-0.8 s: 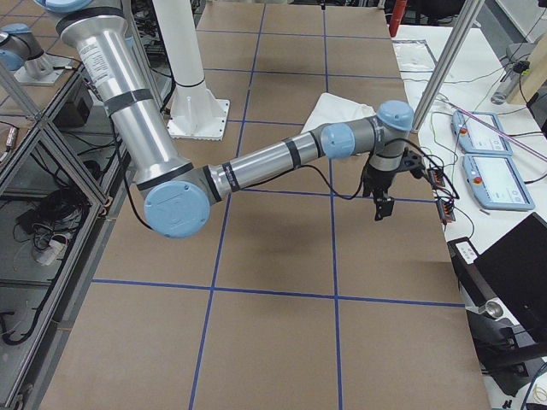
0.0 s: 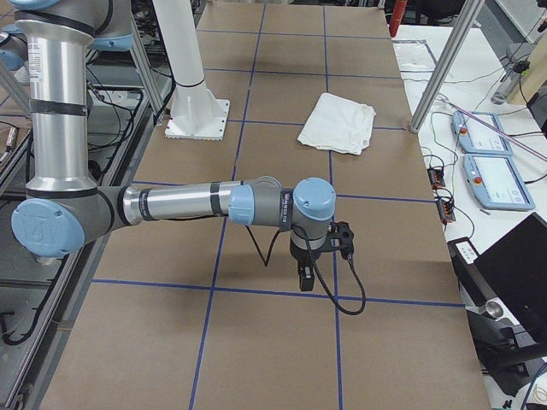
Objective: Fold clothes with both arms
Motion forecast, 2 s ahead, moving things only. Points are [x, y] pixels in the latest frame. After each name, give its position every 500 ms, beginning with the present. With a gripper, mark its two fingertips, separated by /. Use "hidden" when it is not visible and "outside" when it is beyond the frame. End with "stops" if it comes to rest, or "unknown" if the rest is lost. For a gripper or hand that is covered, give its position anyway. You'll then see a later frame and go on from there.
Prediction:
robot's right gripper: [301, 256]/[305, 286] [288, 259]/[290, 289] stops

